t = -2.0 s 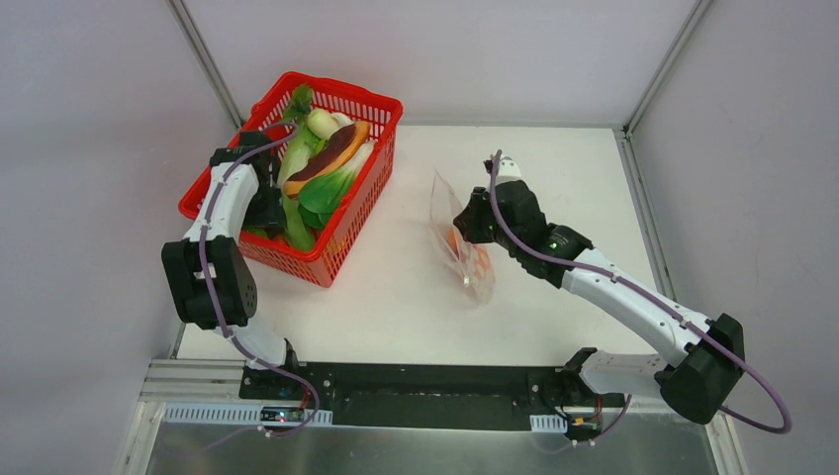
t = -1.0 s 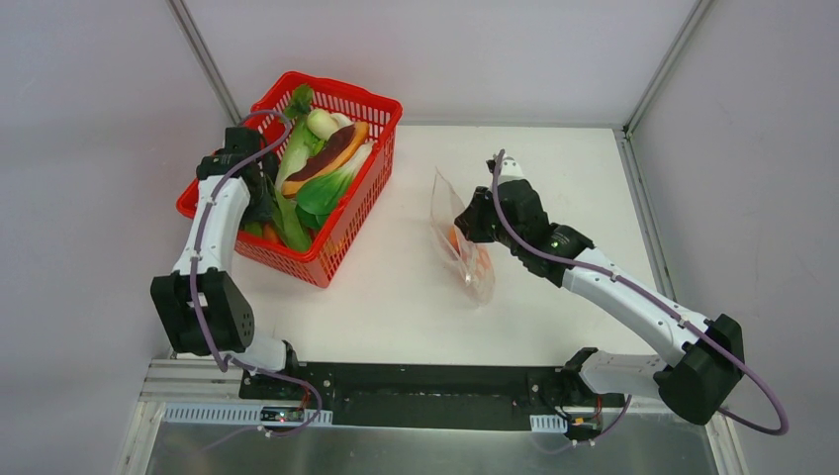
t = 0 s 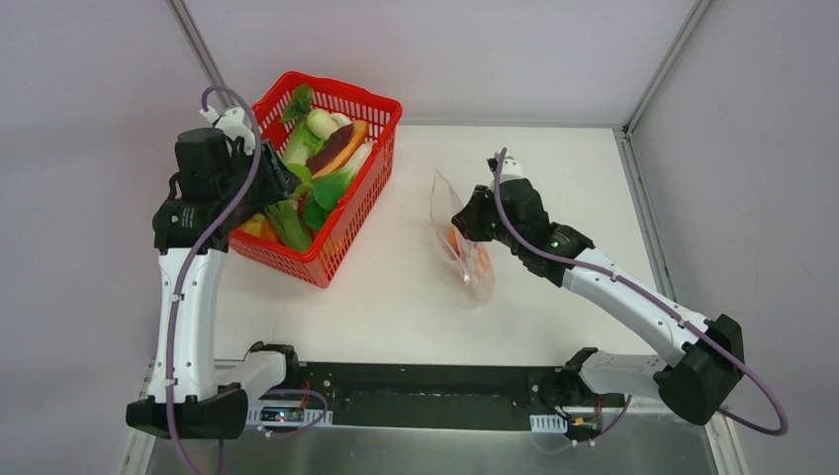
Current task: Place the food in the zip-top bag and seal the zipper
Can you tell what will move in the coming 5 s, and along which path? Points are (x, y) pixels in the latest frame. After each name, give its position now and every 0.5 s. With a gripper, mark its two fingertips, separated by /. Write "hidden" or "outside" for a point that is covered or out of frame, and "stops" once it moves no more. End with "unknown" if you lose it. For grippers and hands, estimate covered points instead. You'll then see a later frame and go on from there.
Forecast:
small green fruit: (294, 178) (365, 169) (402, 186) (432, 201) (444, 218) (452, 255) stops
reddish-orange food piece: (478, 262) (478, 262) (467, 265) (456, 266) (475, 268) stops
robot's left gripper: (286, 181)/(299, 178) (353, 170)/(364, 171) (430, 192)/(440, 196) (422, 198)/(432, 202) (432, 207)/(448, 216) (409, 194)/(441, 211) (290, 187)/(337, 191) (238, 211)/(276, 204) (224, 217)/(262, 210) (209, 189)/(252, 193) (228, 202)/(255, 211)
robot's right gripper: (454, 218)/(455, 218) (453, 217)/(454, 217) (457, 214)/(457, 214) (465, 209)/(465, 209) stops

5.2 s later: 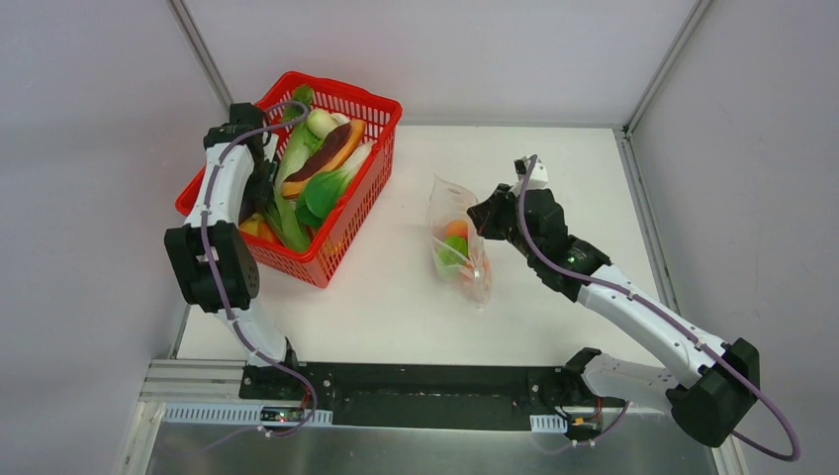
plump purple eggplant: (245, 201) (267, 197) (290, 184) (320, 161) (389, 170) (436, 180) (443, 194) (446, 212) (450, 229) (449, 249) (449, 258)
robot's left gripper: (236, 202)/(252, 207) (237, 193)/(264, 197) (288, 194)/(309, 190) (299, 162)/(317, 156) (384, 178)/(399, 181) (439, 188)/(453, 191) (438, 196)/(456, 198) (434, 226)/(454, 228) (436, 226)/(463, 231) (434, 227)/(461, 236) (407, 222)/(437, 234)

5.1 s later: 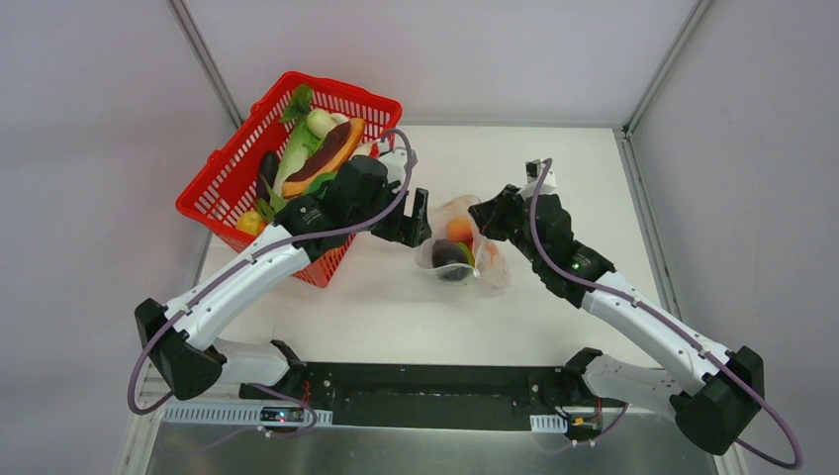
clear zip-top bag: (463, 245) (464, 245) (444, 238) (448, 241) (456, 244) stops
small green fruit: (459, 257) (458, 258) (419, 252) (431, 262) (445, 263) stops
round orange fruit: (459, 230) (459, 230) (429, 259) (438, 241) (451, 234) stops
reddish-orange food piece: (489, 257) (489, 257) (419, 235) hidden (476, 262) stops
robot's left gripper: (400, 221)/(431, 232) (421, 258)/(425, 260) (443, 216)/(444, 216) (437, 232)/(438, 232) (420, 227)/(431, 230) (379, 210)/(416, 222) (280, 180)/(324, 175) (251, 158)/(289, 153) (245, 158)/(281, 158) (252, 162)/(276, 161) (259, 166)/(273, 165)

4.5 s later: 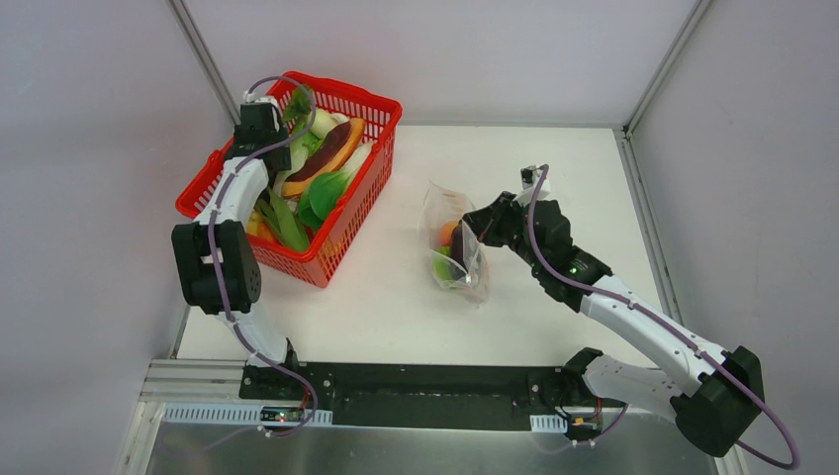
slender dark eggplant: hidden hidden (267, 177) (267, 173) (272, 160) (306, 156) (369, 183) (430, 221) (436, 229) (443, 245) (441, 257)
robot's left gripper: (252, 162)/(276, 162) (260, 166)/(273, 165) (258, 168)/(272, 167) (256, 167)/(269, 167) (252, 153)/(266, 152) (280, 149)/(292, 151) (356, 173)/(363, 182) (414, 208)/(420, 220) (430, 214)/(436, 225) (434, 227)/(438, 239) (433, 225)/(442, 252)

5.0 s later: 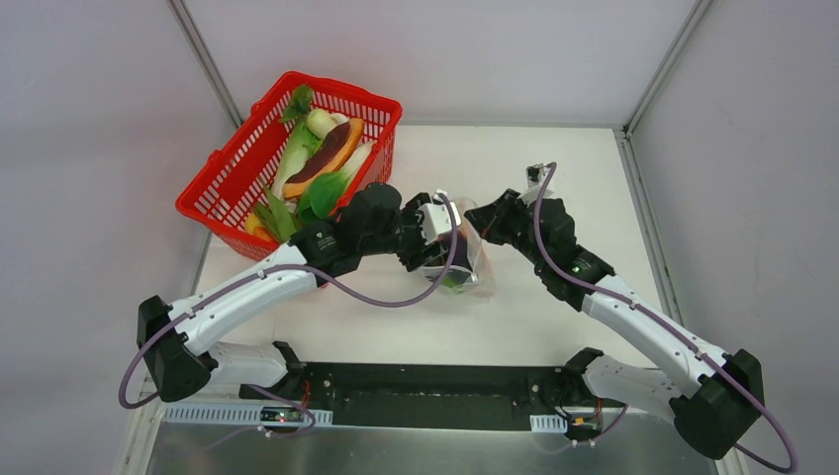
clear zip-top bag: (458, 247) (457, 249) (452, 255) (451, 258) stops
small green fruit: (451, 273) (451, 275) (454, 281) (455, 284) stops
slender dark eggplant: (440, 257) (437, 261) (434, 269) (433, 272) stops
robot's left gripper: (433, 225)/(442, 251) (418, 209)/(436, 239) (348, 192)/(384, 213) (300, 197)/(343, 205) (273, 204)/(318, 203) (255, 209)/(300, 203) (242, 188)/(285, 178) (263, 178)/(299, 180) (273, 137)/(308, 136) (291, 121)/(314, 108) (307, 116)/(328, 104)
robot's right gripper: (467, 212)/(467, 212) (465, 213)/(465, 213) (454, 224)/(454, 224) (449, 229)/(449, 229) (449, 230)/(449, 230) (446, 234)/(446, 234) stops

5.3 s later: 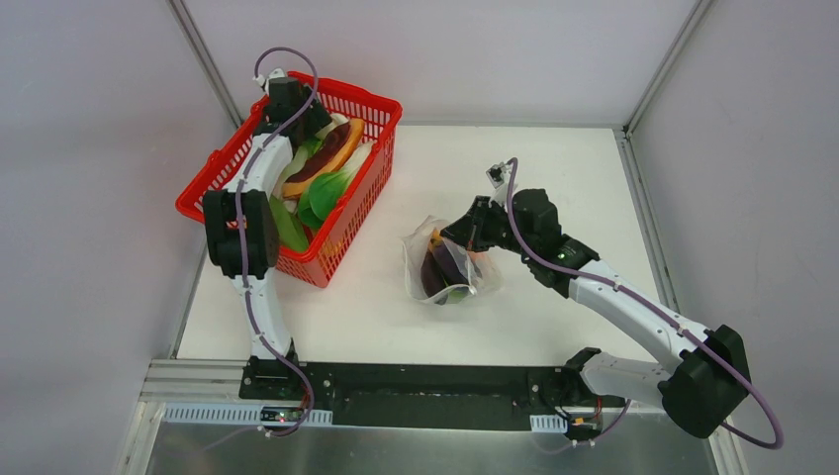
white radish with green leaves: (316, 119) (316, 119) (316, 119) (316, 119) (315, 120) (312, 120) (302, 126) (279, 144) (272, 158) (325, 167) (381, 192)
round orange fruit: (440, 240) (440, 240) (441, 241) (438, 249) (436, 249) (436, 249) (435, 249) (435, 249) (436, 249) (444, 247) (458, 247)
reddish-orange food piece: (475, 264) (475, 264) (471, 261) (459, 260) (459, 261) (459, 261) (459, 261) (459, 261) (458, 260) (449, 252) (438, 243)
robot's left gripper: (307, 130)/(327, 116) (314, 128)/(327, 119) (314, 127)/(324, 120) (310, 124)/(330, 110) (305, 130)/(328, 114) (308, 128)/(324, 117) (285, 130)/(304, 119) (240, 156)/(262, 143) (242, 168)/(265, 157) (303, 157)/(320, 155) (368, 189)/(382, 195)
robot's right gripper: (442, 231)/(442, 231) (442, 231)/(442, 231) (446, 230)/(446, 230) (449, 231)/(449, 231) (444, 233)/(444, 233) (443, 232)/(443, 232) (443, 232)/(443, 232) (443, 232)/(443, 232) (443, 231)/(443, 231) (444, 225)/(444, 225) (464, 208)/(464, 208)

